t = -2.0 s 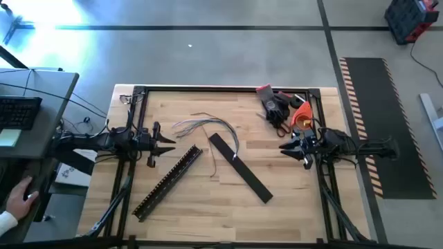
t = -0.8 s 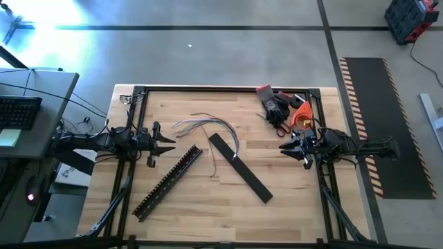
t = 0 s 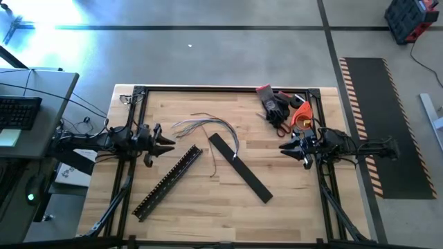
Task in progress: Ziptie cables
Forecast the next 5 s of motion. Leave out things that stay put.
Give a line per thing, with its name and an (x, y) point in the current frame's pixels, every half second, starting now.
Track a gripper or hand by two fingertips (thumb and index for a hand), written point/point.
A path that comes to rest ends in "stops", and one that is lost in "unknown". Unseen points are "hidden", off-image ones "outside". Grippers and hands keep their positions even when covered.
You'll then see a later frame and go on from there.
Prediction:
black slotted cable duct: (167, 183) (167, 183) (167, 183) (167, 183) (170, 180) (181, 157) (192, 116) (200, 107) stops
human hand: outside outside outside outside outside outside outside (211, 228)/(199, 232) (208, 233)/(198, 244) outside outside
robot's left gripper: (175, 144)/(174, 148) (178, 141)/(179, 145) (188, 154)/(190, 159) (184, 150)/(189, 156) (181, 156)/(184, 159) (201, 134)/(201, 134) (210, 98)/(210, 98) (224, 103)/(224, 104) (226, 97)/(227, 104) (229, 131)/(230, 137) (209, 151)/(211, 156)

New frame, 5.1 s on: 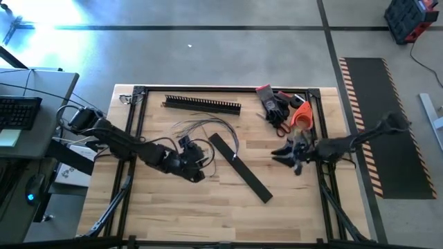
flat black duct cover: (241, 168) (241, 168) (242, 165) (271, 176) (296, 189) (302, 192) stops
multicoloured wire bundle: (210, 128) (210, 128) (210, 128) (215, 128) (217, 129) (217, 129) (217, 129) (213, 129) (209, 131) (211, 139) (216, 148)
thin orange zip tie: (211, 151) (211, 151) (211, 151) (213, 154) (214, 156) (214, 156) (214, 156) (214, 156) (214, 156) (214, 158) (215, 160)
robot's left gripper: (206, 152)/(208, 157) (192, 162)/(194, 168) (189, 165)/(191, 171) (189, 165)/(191, 171) (188, 165)/(191, 171) (188, 165)/(190, 171) (188, 165)/(190, 171) (201, 147)/(202, 152) (224, 140)/(224, 149) (225, 127)/(228, 134) (206, 133)/(206, 133)
robot's right gripper: (271, 158)/(270, 154) (238, 176)/(245, 163) (237, 173)/(246, 164) (267, 179)/(274, 176) (293, 188)/(300, 185) (251, 182)/(253, 174) (252, 153)/(257, 147) (251, 153)/(251, 153) (237, 149)/(237, 149) (240, 160)/(240, 160) (259, 162)/(259, 162)

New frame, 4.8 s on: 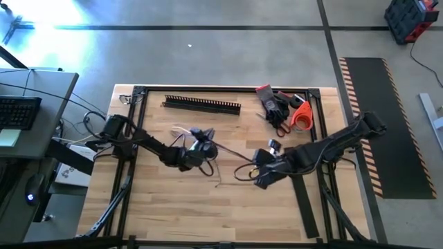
multicoloured wire bundle: (215, 145) (217, 153) (217, 163) (217, 163) (221, 162) stops
robot's left gripper: (214, 129)/(215, 130) (198, 146)/(198, 146) (191, 167)/(191, 167) (183, 167)/(183, 167) (171, 167)/(172, 171) (180, 171)/(182, 176) (184, 176)/(186, 181) (184, 176)/(186, 181) (184, 175)/(186, 181) (185, 177)/(187, 182) (192, 185)/(193, 190)
robot's right gripper: (254, 162)/(254, 162) (258, 158)/(258, 158) (257, 158)/(257, 158) (263, 161)/(263, 161) (270, 161)/(271, 158) (245, 175)/(245, 165) (227, 192)/(224, 184) (222, 183)/(220, 179) (221, 186)/(219, 182) (222, 183)/(222, 183) (217, 178)/(217, 178)

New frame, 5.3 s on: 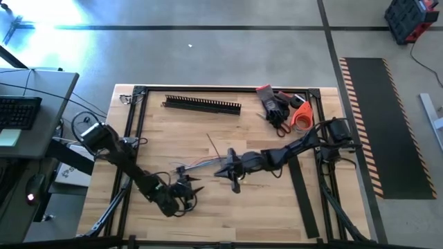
thin orange zip tie: (219, 158) (220, 159) (220, 159) (220, 159) (220, 159) (219, 160) (219, 162) (220, 164) (220, 167) stops
robot's left gripper: (202, 180)/(204, 186) (219, 171)/(222, 179) (221, 173)/(221, 174) (222, 176)/(222, 176) (223, 180)/(223, 180) (225, 187)/(225, 187) (224, 188)/(224, 188) (225, 187)/(225, 187) (225, 187)/(225, 187) (225, 185)/(225, 186) (222, 187)/(222, 188)
robot's right gripper: (215, 175)/(215, 175) (213, 173)/(213, 173) (214, 175)/(214, 175) (218, 178)/(218, 178) (218, 181)/(218, 178) (220, 176)/(221, 166) (225, 187)/(222, 178) (224, 187)/(224, 180) (220, 187)/(219, 184) stops

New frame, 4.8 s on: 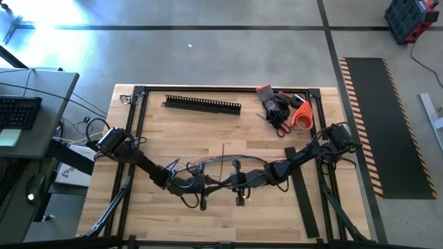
robot's left gripper: (223, 186)/(224, 187) (220, 186)/(220, 187) (216, 181)/(216, 182) (218, 181)/(218, 183) (218, 184)/(218, 187) (218, 181)/(219, 184) (219, 180)/(219, 180) stops
robot's right gripper: (218, 185)/(218, 185) (218, 184)/(218, 184) (218, 183)/(218, 183) (218, 183)/(218, 183) (218, 183)/(218, 183) (218, 183)/(218, 183) (218, 182)/(218, 182) (220, 184)/(220, 183) (222, 186)/(222, 179) (224, 181)/(224, 177) (219, 181)/(219, 176)

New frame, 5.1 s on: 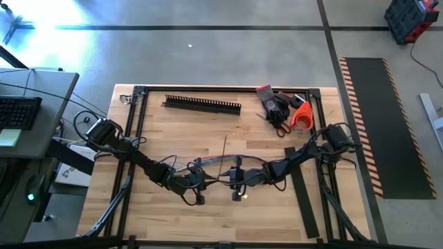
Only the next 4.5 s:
robot's left gripper: (219, 180)/(219, 180) (219, 180)/(219, 180) (219, 180)/(219, 180) (208, 176)/(208, 176) (204, 181)/(204, 181) (212, 184)/(212, 189) (222, 175)/(223, 184) (224, 183)/(224, 183) stops
robot's right gripper: (218, 181)/(218, 177) (218, 179)/(218, 178) (218, 182)/(218, 179) (215, 195)/(213, 188) (209, 189)/(209, 186) (212, 184)/(212, 184) (215, 184)/(215, 184) (216, 185)/(216, 185) (225, 184)/(225, 180) (220, 172)/(220, 169)

